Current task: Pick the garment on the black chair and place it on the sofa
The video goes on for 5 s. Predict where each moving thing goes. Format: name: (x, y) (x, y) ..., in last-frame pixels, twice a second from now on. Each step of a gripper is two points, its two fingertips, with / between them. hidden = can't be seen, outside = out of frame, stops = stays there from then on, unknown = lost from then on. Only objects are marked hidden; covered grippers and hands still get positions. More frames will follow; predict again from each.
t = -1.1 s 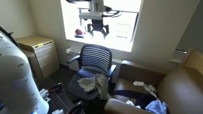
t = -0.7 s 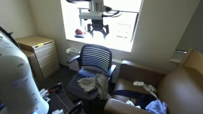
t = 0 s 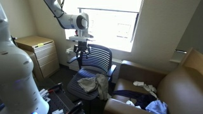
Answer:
khaki garment: (95, 85) (95, 85) (95, 85) (95, 85) (95, 85) (95, 85) (95, 85) (96, 85) (96, 85) (97, 84) (99, 78)
robot gripper: (77, 57)/(87, 58) (81, 57)/(89, 59) (80, 64)/(84, 67) (84, 70)/(87, 74) (87, 75)/(89, 79) (88, 77)/(90, 81) (88, 78)/(91, 82) (89, 81)/(91, 84) (91, 83)/(92, 85) (92, 80)/(93, 81) (95, 68)/(96, 69)

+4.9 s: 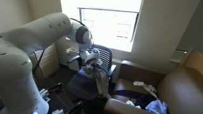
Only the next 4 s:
khaki garment: (99, 79) (101, 66) (108, 53) (131, 47) (156, 75) (136, 81) (136, 86) (136, 92) (137, 97)
robot gripper: (94, 70)/(95, 71) (101, 56)/(101, 57) (112, 38)/(113, 39) (136, 21)/(137, 22) (160, 38)/(161, 39) (146, 58)/(147, 59) (145, 68)/(147, 70) (145, 77)/(147, 81) (145, 86)/(148, 92)

